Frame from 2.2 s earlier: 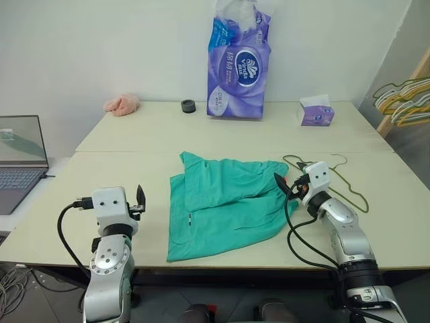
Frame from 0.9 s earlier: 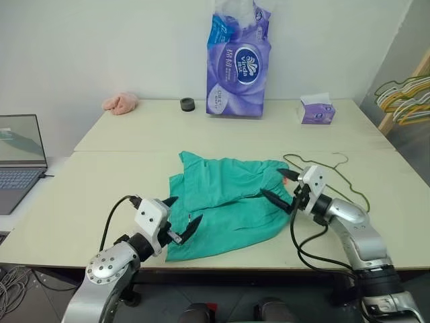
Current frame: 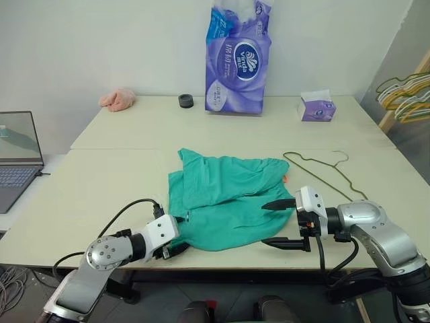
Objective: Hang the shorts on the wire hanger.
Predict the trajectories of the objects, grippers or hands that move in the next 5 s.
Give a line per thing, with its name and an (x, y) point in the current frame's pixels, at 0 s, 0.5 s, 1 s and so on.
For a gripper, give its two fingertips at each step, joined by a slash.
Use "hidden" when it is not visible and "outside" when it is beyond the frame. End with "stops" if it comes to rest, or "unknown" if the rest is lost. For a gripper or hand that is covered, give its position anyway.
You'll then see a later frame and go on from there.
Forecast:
green shorts: (226, 200) (224, 193) (221, 181) (211, 135) (200, 100) (201, 187) (205, 216) (207, 217) (214, 221) (211, 225) (202, 229)
green wire hanger: (328, 175) (324, 174) (319, 173) (310, 170) (294, 166) (296, 169) (310, 174) (312, 174) (317, 175) (310, 172) (296, 168)
left gripper: (186, 219)/(191, 244) (184, 205)/(186, 217) (178, 184)/(179, 190) (163, 137)/(164, 141) (148, 104)/(149, 108) (158, 241)/(159, 246) (160, 280)/(162, 288) (167, 262)/(172, 275) (183, 214)/(196, 241) (197, 171)/(214, 197) (208, 170)/(222, 197)
right gripper: (261, 207)/(261, 241) (259, 201)/(260, 231) (257, 187)/(259, 209) (261, 133)/(261, 137) (258, 94)/(260, 98) (251, 191)/(256, 196) (265, 234)/(268, 240) (269, 215)/(269, 225) (272, 159)/(265, 178) (314, 143)/(299, 158) (341, 160)/(326, 173)

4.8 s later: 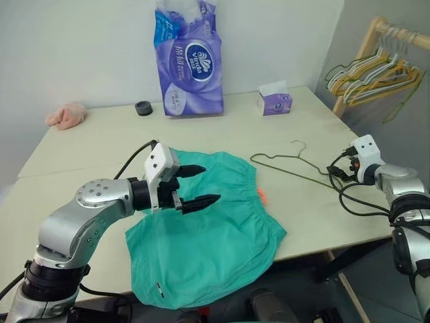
green shorts: (203, 229) (202, 229) (200, 229) (199, 229) (200, 229) (204, 228) (205, 228) (205, 228) (208, 232) (213, 230) (210, 227)
green wire hanger: (296, 168) (294, 168) (293, 174) (291, 177) (293, 177) (293, 180) (295, 179) (295, 180) (292, 190) (300, 170) (283, 142)
left gripper: (207, 169)/(221, 196) (210, 172)/(223, 199) (210, 175)/(222, 203) (210, 180)/(221, 208) (209, 180)/(221, 208) (204, 173)/(218, 199) (204, 170)/(218, 196) (205, 171)/(219, 197) (208, 176)/(221, 203) (200, 164)/(216, 188) (178, 140)/(199, 155)
right gripper: (341, 155)/(327, 168) (340, 168)/(325, 182) (330, 182)/(318, 198) (318, 181)/(306, 196) (311, 181)/(305, 188) (313, 181)/(311, 185) (318, 179)/(312, 184) (323, 178)/(311, 186) (313, 186)/(309, 190) (318, 172)/(315, 176) (306, 143)/(302, 150)

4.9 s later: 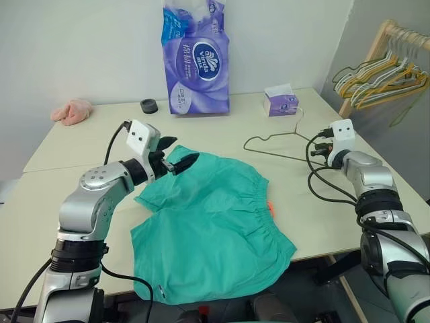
green wire hanger: (293, 141) (245, 146) (226, 150) (219, 150) (216, 148) (216, 163) (220, 175) (219, 179) (238, 173) (289, 185) (311, 201)
left gripper: (177, 139)/(200, 153) (179, 146)/(199, 160) (192, 168)/(206, 183) (198, 180)/(206, 190) (198, 183)/(202, 187) (190, 190)/(192, 193) (189, 194)/(191, 198) (188, 196)/(189, 200) (176, 162)/(184, 174) (173, 176)/(180, 191) (176, 192)/(181, 207)
right gripper: (314, 145)/(310, 153) (273, 131)/(271, 135) (252, 129)/(251, 132) (245, 127)/(244, 131) (241, 136)/(238, 149) (253, 144)/(248, 172) (249, 162)/(248, 186) (250, 180)/(249, 188) (268, 188)/(266, 192) (308, 213)/(307, 217) (326, 237)/(325, 240)

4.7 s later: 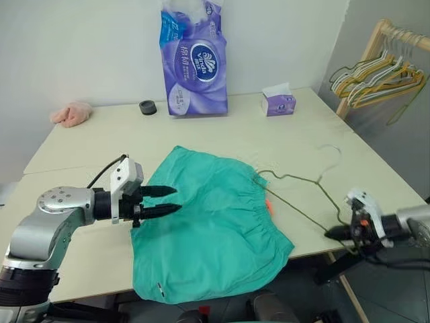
green shorts: (208, 227) (206, 227) (204, 227) (203, 227) (202, 226) (199, 224) (198, 228) (197, 232) stops
green wire hanger: (309, 197) (312, 203) (311, 206) (294, 199) (272, 182) (257, 172) (247, 178) (236, 185) (229, 187) (227, 185) (224, 182)
left gripper: (177, 190)/(182, 206) (176, 193)/(180, 208) (174, 195)/(178, 210) (172, 192)/(177, 207) (170, 176)/(178, 192) (167, 132)/(183, 153) (178, 160)/(189, 174) (188, 188)/(194, 196) (195, 203)/(198, 206) stops
right gripper: (325, 232)/(324, 235) (327, 240)/(326, 243) (326, 246)/(324, 248) (308, 238)/(307, 241) (282, 217)/(281, 220) (274, 206)/(273, 209) (270, 206)/(269, 209) (267, 205)/(265, 209) (268, 202)/(266, 209) (284, 191)/(285, 208) (305, 188)/(305, 211)

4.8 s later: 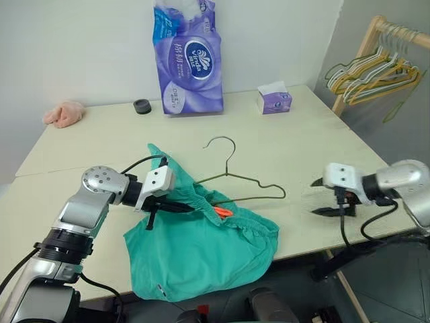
green shorts: (197, 236) (201, 233) (205, 230) (216, 228) (217, 227) (217, 228) (218, 229) (218, 230) stops
green wire hanger: (223, 186) (224, 177) (225, 169) (229, 168) (221, 175) (227, 176) (224, 181) (223, 186) (223, 188) (222, 192) (222, 194)
left gripper: (193, 207)/(196, 210) (194, 202)/(196, 204) (195, 196)/(197, 199) (195, 197)/(198, 199) (186, 201)/(189, 203) (190, 204)/(193, 207) (187, 207)/(189, 210) (186, 213)/(188, 215) (185, 216)/(188, 218) (184, 218)/(187, 221) (183, 220)/(185, 222)
right gripper: (310, 186)/(310, 212) (297, 191)/(297, 209) (285, 197)/(284, 207) (280, 197)/(279, 200) (277, 201)/(277, 204) (279, 205)/(279, 208) (280, 208)/(280, 211) (281, 211)/(280, 214) (282, 215)/(282, 218) (283, 217)/(282, 220) (285, 211)/(284, 214)

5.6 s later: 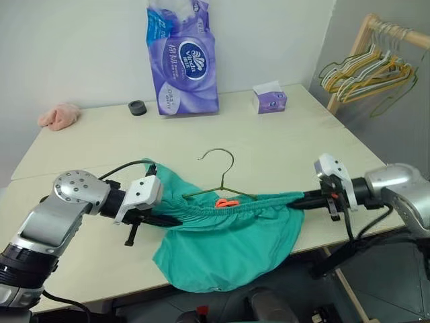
green shorts: (224, 229) (224, 228) (224, 229) (224, 229) (225, 227) (228, 226) (232, 226) (235, 226) (234, 221) (236, 213) (246, 211)
green wire hanger: (223, 198) (224, 199) (226, 199) (227, 197) (228, 194) (234, 190) (240, 186) (244, 185) (247, 175) (262, 163) (280, 162)
left gripper: (181, 221)/(183, 224) (184, 219)/(187, 222) (190, 216)/(192, 219) (192, 213)/(194, 216) (188, 199)/(192, 207) (174, 184)/(177, 206) (175, 189)/(178, 197) (180, 192)/(183, 194) (172, 184)/(178, 190) (169, 173)/(179, 186) (198, 176)/(206, 191)
right gripper: (287, 203)/(286, 206) (277, 194)/(273, 203) (273, 193)/(266, 211) (260, 206)/(257, 211) (261, 206)/(259, 210) (268, 205)/(266, 209) (274, 209)/(272, 212) (279, 210)/(277, 214) (277, 206)/(275, 209) (282, 200)/(281, 203) (296, 202)/(294, 205)

